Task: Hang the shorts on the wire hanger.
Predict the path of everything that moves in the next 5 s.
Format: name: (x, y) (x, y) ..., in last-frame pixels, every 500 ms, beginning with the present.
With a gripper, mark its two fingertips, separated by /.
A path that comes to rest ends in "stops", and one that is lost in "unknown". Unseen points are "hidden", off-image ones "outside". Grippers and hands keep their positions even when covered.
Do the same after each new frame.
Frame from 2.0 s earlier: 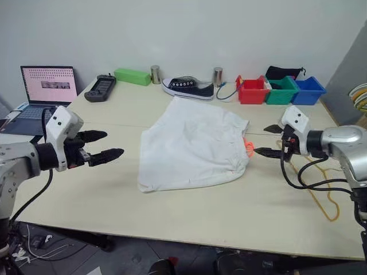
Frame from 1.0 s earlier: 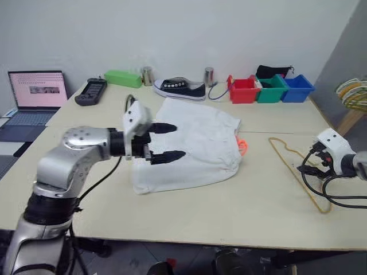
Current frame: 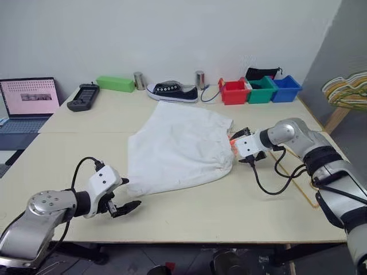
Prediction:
white shorts with orange drawstring: (178, 150) (178, 150) (178, 150) (182, 170) (180, 179) (177, 182) (174, 185) (170, 186) stops
yellow wire hanger: (294, 166) (294, 166) (293, 166) (297, 169) (296, 168) (292, 164) (287, 160) (280, 157) stops
left gripper: (129, 180)/(142, 202) (134, 187)/(143, 202) (136, 192)/(138, 196) (117, 214)/(118, 218) (132, 205)/(134, 215) (168, 180)/(172, 199) (204, 156)/(210, 184) (213, 154)/(220, 183) (210, 159)/(215, 187) (211, 155)/(216, 183) (210, 154)/(215, 183)
right gripper: (229, 139)/(238, 161) (224, 150)/(235, 162) (229, 157)/(232, 161) (239, 190)/(239, 194) (254, 193)/(251, 201) (279, 180)/(271, 193) (304, 168)/(291, 185) (307, 167)/(292, 183) (309, 173)/(293, 180) (316, 168)/(300, 177) (304, 174)/(302, 177)

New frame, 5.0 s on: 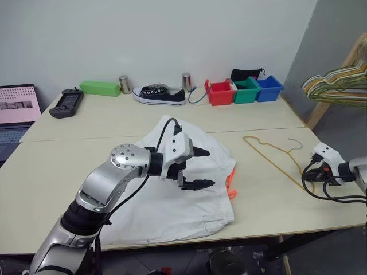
yellow wire hanger: (280, 157) (254, 140) (221, 119) (198, 105) (195, 103) (194, 104) (195, 105) (202, 118) (208, 130) (209, 128) (213, 126)
left gripper: (210, 154)/(215, 183) (197, 139)/(202, 164) (180, 120)/(185, 141) (172, 117)/(177, 135) (174, 130)/(177, 140) (173, 130)/(175, 133) (169, 123)/(170, 127) (171, 122)/(172, 125) (177, 124)/(178, 129) (181, 120)/(180, 130) (185, 112)/(183, 129)
right gripper: (304, 174)/(302, 177) (281, 150)/(281, 153) (253, 120)/(254, 123) (233, 100)/(234, 103) (230, 97)/(232, 100) (230, 100)/(230, 108) (234, 103)/(232, 124) (242, 106)/(239, 132) (239, 113)/(238, 133) (239, 120)/(238, 131) (240, 127)/(240, 130)

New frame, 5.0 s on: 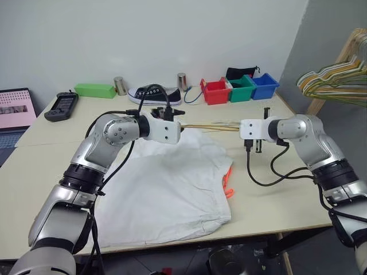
white shorts with orange drawstring: (165, 187) (170, 185) (176, 184) (181, 183) (182, 182) (183, 182) (188, 181) (189, 178) (190, 160) (185, 164) (172, 166)
yellow wire hanger: (213, 126) (242, 158) (270, 189) (292, 215) (290, 216) (285, 216) (280, 215) (268, 187) (266, 136) (242, 123) (205, 125)
left gripper: (185, 112)/(183, 129) (181, 131)/(184, 151) (176, 150)/(185, 174) (173, 165)/(185, 191) (172, 164)/(184, 190) (172, 163)/(183, 190) (170, 165)/(181, 192) (170, 162)/(180, 188) (169, 154)/(179, 180) (162, 93)/(173, 122) (182, 100)/(179, 128)
right gripper: (240, 127)/(240, 130) (270, 180)/(269, 182) (300, 233)/(299, 234) (323, 274)/(322, 274) (318, 274)/(317, 274) (309, 274)/(308, 274) (297, 268)/(296, 269) (254, 231)/(254, 234) (255, 177)/(255, 179) (259, 153)/(257, 156) (234, 136)/(233, 139)

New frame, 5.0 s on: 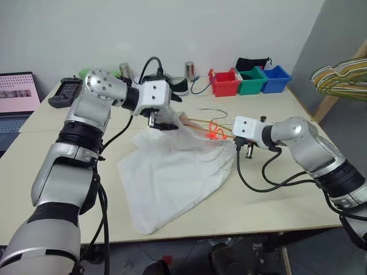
white shorts with orange drawstring: (172, 166) (166, 169) (166, 168) (166, 168) (158, 172) (157, 174) (155, 175) (156, 175) (162, 181) (171, 173) (181, 162)
yellow wire hanger: (205, 125) (195, 127) (194, 121) (196, 117) (179, 112) (177, 114) (174, 115) (175, 115) (167, 133) (166, 137) (167, 139)
left gripper: (182, 100)/(179, 128) (178, 112)/(174, 131) (173, 127)/(174, 130) (177, 127)/(178, 130) (160, 132)/(161, 135) (158, 135)/(159, 138) (155, 137)/(157, 140) (156, 136)/(157, 139) (147, 158)/(149, 160) (145, 160)/(147, 162) (145, 159)/(146, 162)
right gripper: (234, 136)/(233, 139) (227, 140)/(226, 143) (228, 135)/(227, 138) (231, 123)/(225, 142) (259, 111)/(248, 130) (241, 137)/(228, 154) (205, 151)/(204, 154) (205, 146)/(204, 147) (218, 143)/(217, 144) (213, 129)/(212, 132) (204, 115)/(203, 120)

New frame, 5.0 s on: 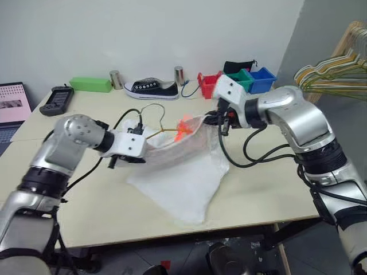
white shorts with orange drawstring: (181, 162) (196, 160) (204, 158) (204, 160) (202, 160) (201, 160) (201, 154) (228, 143) (277, 141) (300, 142) (316, 144)
yellow wire hanger: (167, 139) (180, 137) (189, 136) (191, 137) (192, 135) (192, 133) (210, 125) (265, 118) (316, 124) hidden hidden
left gripper: (145, 159)/(146, 162) (158, 155)/(159, 158) (166, 153)/(167, 155) (167, 153)/(169, 156) (173, 139)/(172, 150) (179, 124)/(175, 144) (172, 113)/(173, 141) (202, 108)/(209, 137) (246, 105)/(256, 135) (259, 98)/(270, 129) (261, 93)/(273, 124)
right gripper: (204, 115)/(203, 120) (220, 119)/(216, 132) (232, 126)/(228, 148) (224, 131)/(225, 150) (224, 134)/(224, 145) (224, 136)/(224, 140) (232, 149)/(231, 152) (259, 159)/(259, 162) (305, 154)/(306, 158) (342, 137)/(343, 141) (358, 126)/(364, 129)

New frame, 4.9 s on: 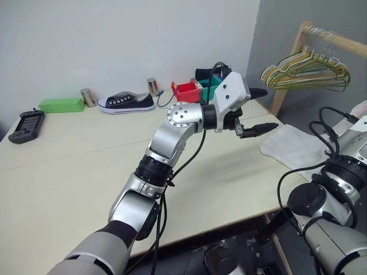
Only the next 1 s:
white shorts with orange drawstring: (315, 143) (318, 148) (321, 153)
left gripper: (268, 92)/(279, 124) (234, 98)/(248, 124) (200, 104)/(217, 124)
right gripper: (364, 128)/(366, 132) (331, 116)/(353, 120) (298, 104)/(339, 109)

